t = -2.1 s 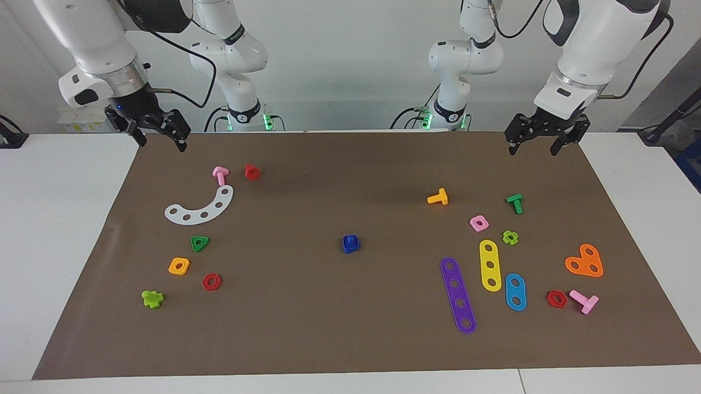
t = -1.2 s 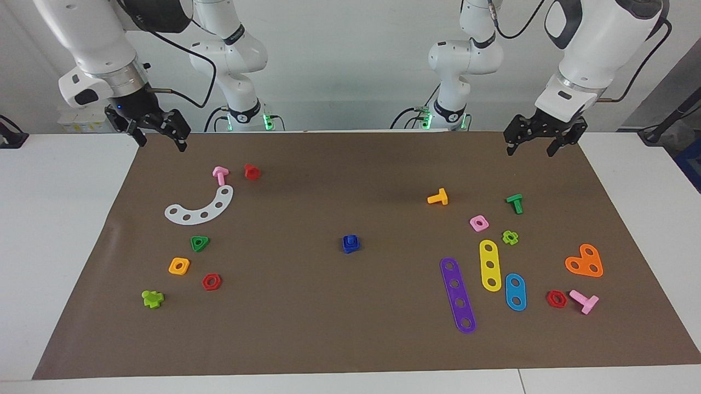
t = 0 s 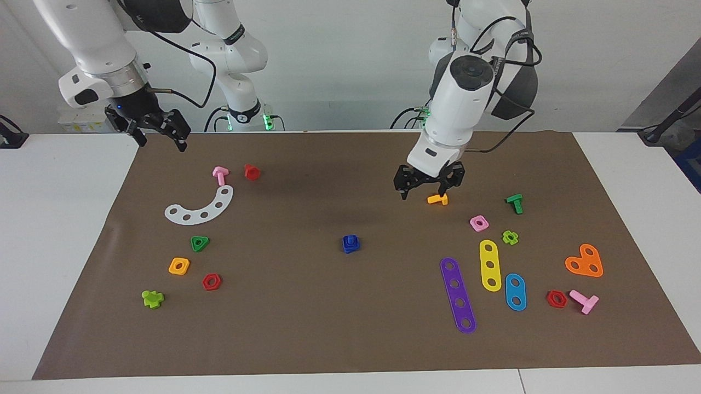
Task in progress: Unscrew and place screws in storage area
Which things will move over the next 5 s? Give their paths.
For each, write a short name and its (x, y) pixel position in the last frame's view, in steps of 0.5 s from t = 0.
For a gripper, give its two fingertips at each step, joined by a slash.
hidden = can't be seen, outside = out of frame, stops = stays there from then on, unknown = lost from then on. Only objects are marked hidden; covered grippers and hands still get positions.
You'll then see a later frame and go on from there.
robot's left gripper: (404, 197)/(438, 195) (359, 225)/(391, 220) (342, 240)/(373, 237) (340, 247)/(369, 244) (339, 249)/(367, 246) (338, 245)/(364, 244) (335, 243)/(360, 243) (338, 243)/(360, 243) stops

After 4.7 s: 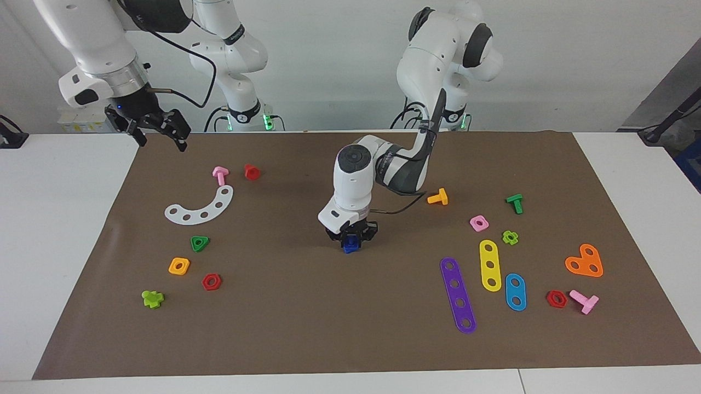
blue square nut: (352, 241) (352, 239) (356, 234) (399, 236) (439, 239) (450, 236) stops
blue triangle-head screw: (352, 244) (352, 244) (352, 244) (352, 244) (352, 244) (352, 244) (352, 244) (352, 244) (352, 244) (352, 244) (316, 246)
robot's left gripper: (343, 245)/(358, 245) (343, 242)/(358, 242) (345, 238)/(360, 237) (381, 238)/(397, 237) (441, 232)/(456, 233) (444, 234)/(458, 236) (439, 228)/(469, 232) (476, 212)/(509, 215) (513, 193)/(548, 193) (523, 159)/(560, 159) (520, 156)/(558, 157)
robot's right gripper: (144, 143)/(182, 148) (144, 143)/(182, 148) (144, 143)/(182, 148) (148, 146)/(185, 151) (219, 178)/(256, 180) (320, 219)/(354, 223) (339, 238)/(368, 240) (343, 241)/(356, 241) (345, 244)/(358, 244) (348, 244)/(354, 244) (325, 246)/(332, 246)

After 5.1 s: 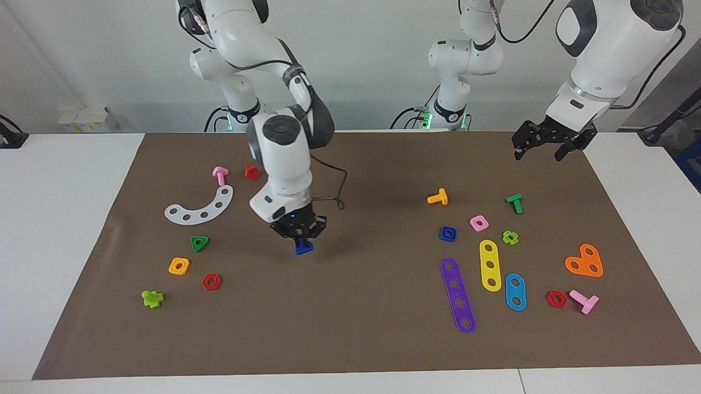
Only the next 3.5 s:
blue triangle-head screw: (303, 246) (247, 238) (231, 242) stops
robot's right gripper: (296, 244)/(303, 245) (236, 236)/(243, 236) (224, 240)/(231, 240) (199, 233)/(228, 233) (160, 168)/(196, 172) (120, 136)/(156, 141) (122, 137)/(160, 142) (138, 138)/(177, 142)

